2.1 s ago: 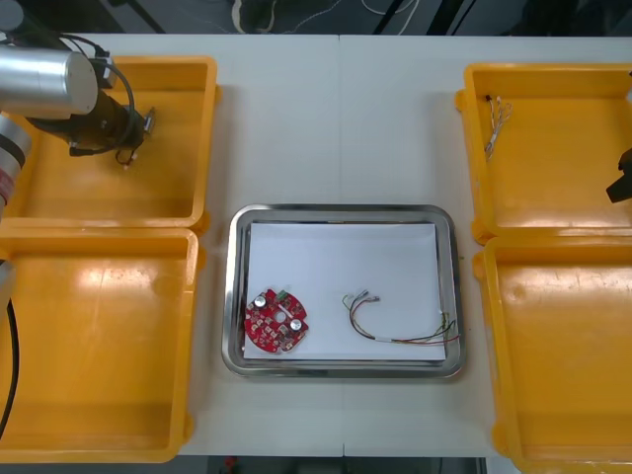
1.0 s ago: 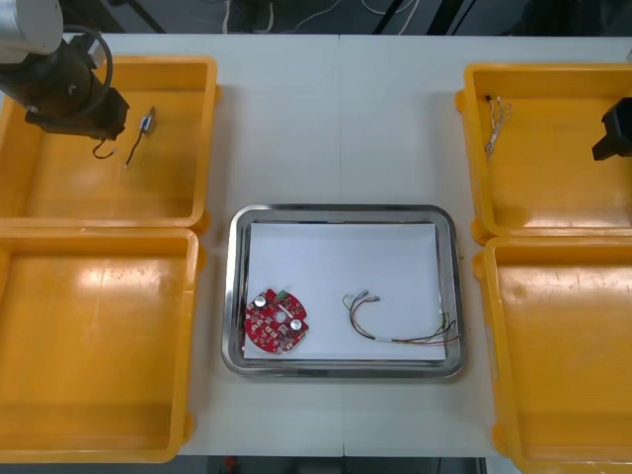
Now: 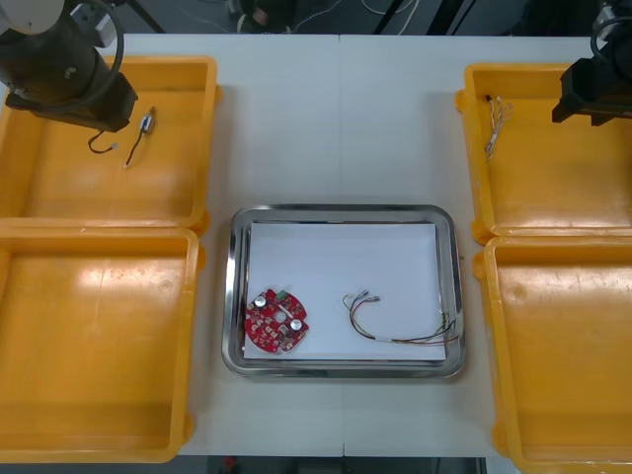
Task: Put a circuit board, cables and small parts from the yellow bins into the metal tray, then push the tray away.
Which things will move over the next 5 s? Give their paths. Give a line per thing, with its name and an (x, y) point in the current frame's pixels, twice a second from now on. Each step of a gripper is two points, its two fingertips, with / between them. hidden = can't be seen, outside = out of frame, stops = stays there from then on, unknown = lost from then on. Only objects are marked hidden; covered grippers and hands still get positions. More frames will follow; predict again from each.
small metal sensor with curved black wire: (105, 117) (176, 138) (244, 161) (266, 211) (273, 243) (273, 249) stops
robot's left gripper: (112, 128)/(99, 126) (183, 148)/(171, 145) (247, 171)/(236, 171) (271, 216)/(261, 214) (277, 245)/(267, 243) (292, 249)/(262, 243) (294, 244)/(264, 238) (275, 229)/(243, 224) (239, 174)/(206, 174) (206, 140)/(174, 137) (186, 116)/(154, 115)
robot's right gripper: (555, 122)/(589, 125) (534, 113)/(568, 115) (523, 109)/(554, 114) (505, 114)/(535, 121) (509, 110)/(539, 117) (509, 115)/(537, 124) (498, 124)/(525, 133) (488, 130)/(514, 140) (486, 134)/(512, 145) stops

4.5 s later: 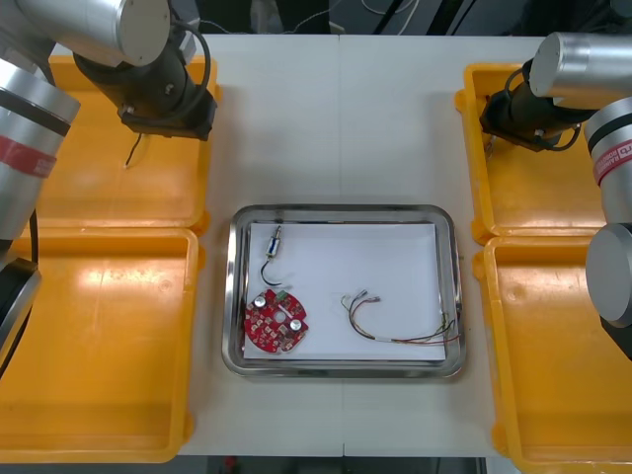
small metal sensor with straight black wire: (142, 131) (142, 131) (142, 131) (142, 131) (142, 131) (142, 131) (142, 131) (144, 133) (145, 135) (141, 121) (131, 122)
bundled white cable: (496, 122) (495, 124) (495, 125) (497, 127) (504, 131) (520, 120) (552, 121) (559, 128) (566, 134) (504, 168) (447, 231)
robot's left gripper: (205, 138)/(173, 135) (185, 114)/(154, 113) (174, 110)/(144, 110) (165, 113)/(136, 111) (162, 116)/(134, 114) (164, 113)/(136, 111) (165, 125)/(138, 122) (162, 128)/(142, 126) (158, 128)/(149, 127) (157, 123)/(147, 122) (145, 122)/(135, 119)
robot's right gripper: (487, 132)/(512, 143) (487, 137)/(513, 147) (488, 141)/(514, 151) (494, 145)/(511, 151) (503, 148)/(503, 148) (521, 136)/(521, 136) (554, 129)/(555, 129) (577, 106)/(577, 106) (588, 137)/(589, 137) (513, 168)/(513, 168) (448, 239)/(448, 238)

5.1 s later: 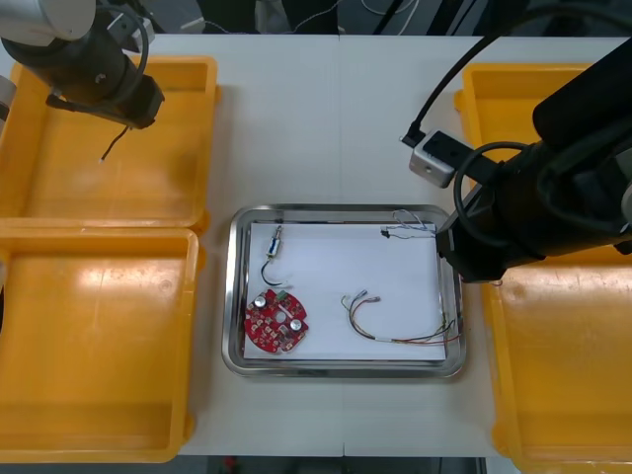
small metal sensor with straight black wire: (129, 122) (140, 131) (160, 136) (168, 138) (168, 138) (169, 139) (170, 140) (171, 140) (185, 152) (216, 177) hidden
bundled white cable: (440, 240) (398, 257) (382, 260) (373, 256) (373, 255) (378, 262) (377, 269) stops
robot's left gripper: (146, 123)/(135, 120) (157, 131)/(146, 128) (176, 133)/(165, 131) (183, 136)/(171, 134) (183, 136)/(172, 134) (184, 137)/(173, 135) (185, 137)/(174, 136) (186, 137)/(175, 136) (194, 148)/(183, 147) (228, 169)/(217, 167) (269, 207)/(257, 206)
robot's right gripper: (445, 244)/(445, 243) (403, 256)/(403, 256) (378, 259)/(378, 259) (372, 250)/(372, 250) (381, 248)/(381, 248) (386, 260)/(390, 251) (385, 273)/(397, 245) (413, 268)/(427, 238) (458, 227)/(483, 203) (551, 206)/(584, 195) outside

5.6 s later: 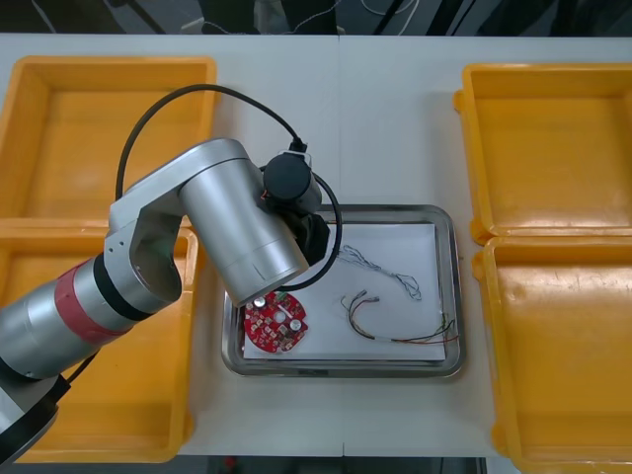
robot's left gripper: (298, 240)/(288, 238) (299, 246)/(289, 244) (301, 251)/(291, 249) (314, 255)/(284, 249) (314, 255)/(284, 249) (295, 245)/(263, 243) (228, 210)/(193, 212) (171, 191)/(134, 195) (129, 197)/(91, 200) (89, 213)/(51, 219) (64, 236)/(25, 241)
robot's right gripper: outside outside outside outside outside outside (596, 272)/(630, 265) (517, 292)/(544, 268) (437, 311)/(458, 281) (370, 339)/(388, 305) (364, 370)/(376, 334)

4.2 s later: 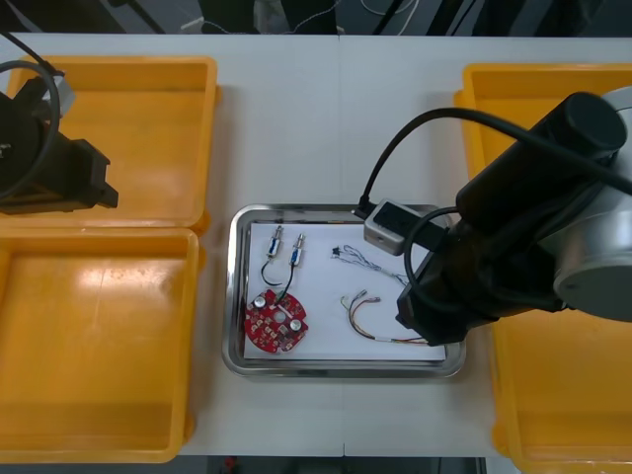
small metal sensor with curved black wire: (273, 254) (273, 254) (273, 254) (273, 254) (273, 254) (273, 254) (277, 250) (283, 246) (287, 242) (285, 240) (283, 237)
small metal sensor with straight black wire: (294, 263) (294, 263) (294, 263) (294, 263) (294, 263) (294, 263) (299, 260) (304, 257) (308, 254) (306, 251) (304, 248)
round red circuit board: (275, 322) (275, 322) (275, 322) (275, 322) (275, 322) (275, 322) (277, 318) (279, 313) (280, 309) (279, 306) (278, 304)
robot's left gripper: (111, 203)/(73, 208) (78, 223)/(39, 229) (58, 244)/(19, 250) (52, 268)/(12, 272) stops
robot's right gripper: (401, 319)/(421, 288) (365, 356)/(380, 321) (358, 371)/(369, 335) (346, 382)/(356, 348) (339, 401)/(345, 365) (342, 393)/(347, 357) (344, 387)/(350, 353) (341, 384)/(345, 356) (338, 372)/(339, 364) (338, 370)/(339, 362) (337, 365)/(338, 357)

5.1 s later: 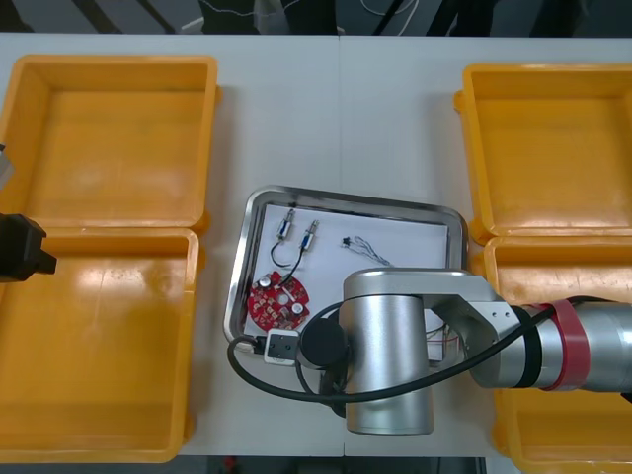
small metal sensor with curved black wire: (282, 237) (276, 237) (269, 236) (269, 226) (272, 211) (275, 195) (274, 184) (272, 171) (271, 149) (271, 131) (275, 117)
small metal sensor with straight black wire: (303, 248) (297, 247) (291, 245) (290, 235) (293, 220) (296, 204) (294, 193) (291, 180) (291, 157) (291, 140) (293, 125)
bundled white cable: (383, 263) (378, 258) (372, 254) (372, 243) (374, 228) (376, 212) (372, 201) (368, 188) (367, 164) (367, 147) (368, 134)
metal tray lined with white paper: (347, 278) (342, 276) (338, 273) (337, 262) (338, 245) (339, 228) (337, 216) (335, 202) (335, 177) (334, 159) (335, 145)
round red circuit board: (278, 303) (273, 303) (269, 302) (269, 292) (272, 274) (274, 256) (273, 244) (271, 230) (272, 206) (272, 187) (274, 171)
multicoloured wire harness: (396, 319) (392, 313) (389, 307) (388, 295) (388, 279) (389, 263) (386, 250) (382, 235) (381, 208) (379, 190) (380, 177)
robot's right gripper: (337, 364)/(338, 356) (335, 366)/(335, 358) (334, 358)/(334, 350) (335, 344)/(335, 337) (333, 322)/(333, 315) (337, 305)/(337, 298) (332, 294)/(332, 287) (330, 277)/(330, 270) (331, 248)/(331, 241) (330, 229)/(330, 222) (329, 212)/(329, 206)

